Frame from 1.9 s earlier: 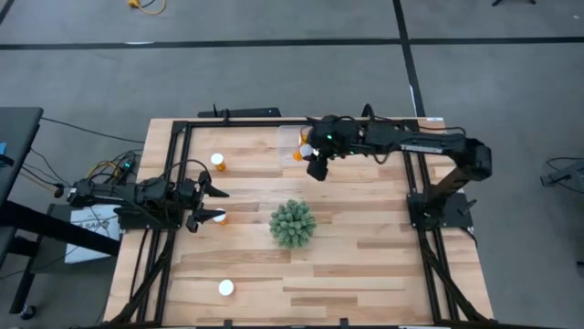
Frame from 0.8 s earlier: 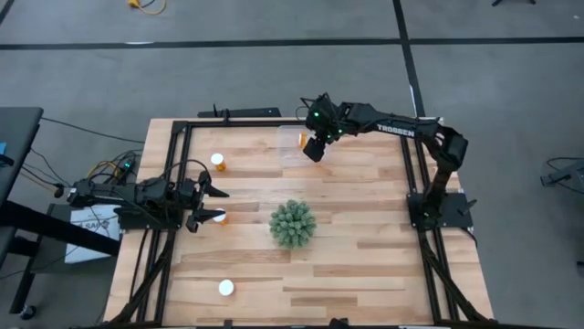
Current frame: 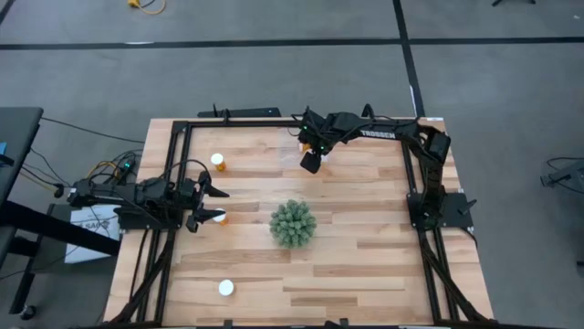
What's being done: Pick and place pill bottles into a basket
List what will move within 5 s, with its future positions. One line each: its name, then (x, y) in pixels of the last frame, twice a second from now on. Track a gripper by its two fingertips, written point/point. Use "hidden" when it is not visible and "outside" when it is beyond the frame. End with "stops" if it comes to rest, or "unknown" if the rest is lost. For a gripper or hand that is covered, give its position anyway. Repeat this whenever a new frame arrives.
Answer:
robot's right gripper: (308, 161)/(312, 151) (308, 160)/(313, 150) (301, 150)/(305, 139) (307, 158)/(308, 142) (343, 170)/(340, 153) (363, 184)/(360, 168) (371, 190)/(368, 174) (378, 191)/(375, 177) (381, 191)/(375, 180) (377, 207)/(370, 197) (377, 217)/(371, 206)

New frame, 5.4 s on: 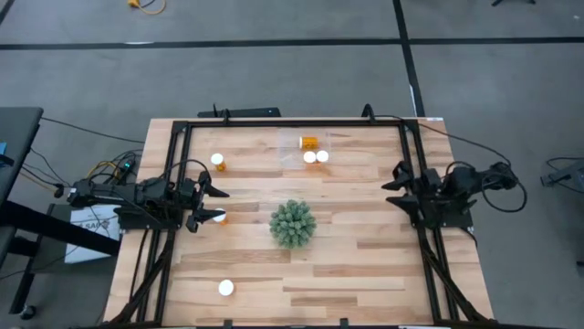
robot's right gripper: (386, 199)/(382, 188) (389, 199)/(384, 189) (385, 201)/(380, 192) (377, 221)/(372, 212) (376, 225)/(372, 217) (374, 222)/(372, 215) (374, 222)/(372, 215) (381, 218)/(377, 211) (386, 224)/(381, 217) (378, 230)/(373, 223) (377, 228)/(372, 221)

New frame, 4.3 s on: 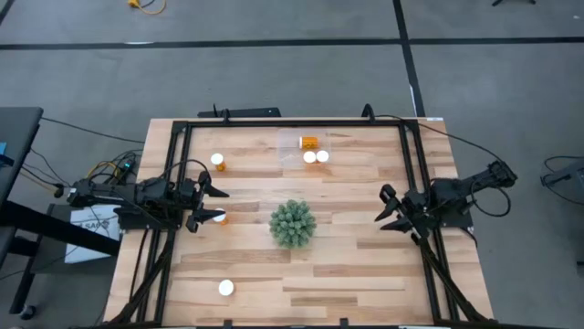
robot's left gripper: (228, 197)/(224, 212) (228, 197)/(224, 212) (228, 197)/(224, 212) (228, 197)/(224, 212) (228, 197)/(224, 212) (228, 199)/(223, 211) (228, 190)/(226, 203) (214, 164)/(223, 175) (213, 159)/(225, 166) stops

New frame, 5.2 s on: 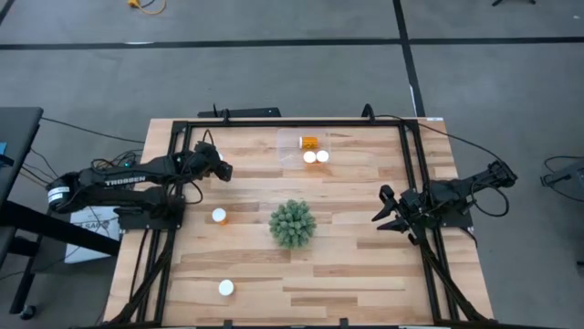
orange pill bottle with white cap: (218, 162) (218, 162) hidden hidden hidden hidden (247, 139) (256, 137) (272, 135) (284, 133) (285, 134)
robot's left gripper: (215, 159)/(228, 163) (217, 160)/(230, 164) (210, 158)/(223, 164) (213, 160)/(226, 166) (215, 157)/(228, 163) (219, 158)/(228, 162) (235, 147)/(243, 150) (259, 126)/(265, 131) (280, 126)/(286, 132) stops

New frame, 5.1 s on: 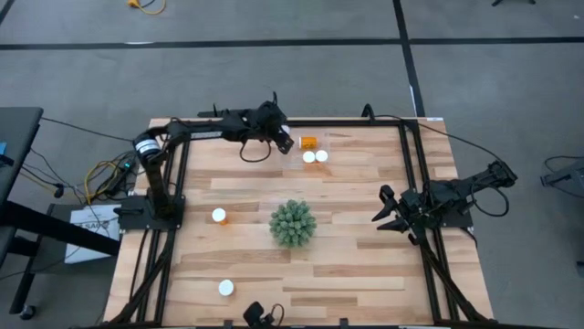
robot's left gripper: (283, 131)/(289, 137) (282, 132)/(289, 138) (281, 130)/(289, 137) (282, 130)/(290, 138) (282, 128)/(291, 137) (260, 133)/(269, 144) (238, 137)/(248, 146) (238, 149)/(246, 157) (239, 164)/(244, 175) (227, 170)/(231, 182) (220, 185)/(223, 195)

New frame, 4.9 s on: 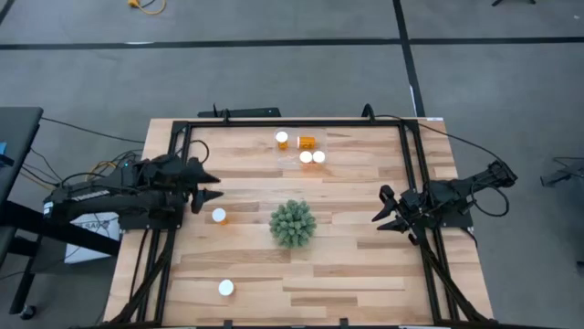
orange pill bottle with white cap: (220, 217) (220, 217) (220, 217) (221, 216) (221, 216) (222, 215) (223, 225) (224, 228) stops
robot's left gripper: (221, 181)/(224, 192) (212, 189)/(218, 197) (212, 199)/(216, 210) (212, 209)/(215, 221) (216, 210)/(219, 223) (222, 210)/(227, 223) (221, 212)/(226, 225) (221, 213)/(229, 222) (217, 219)/(229, 218) (214, 220)/(227, 218) (212, 229)/(228, 224)

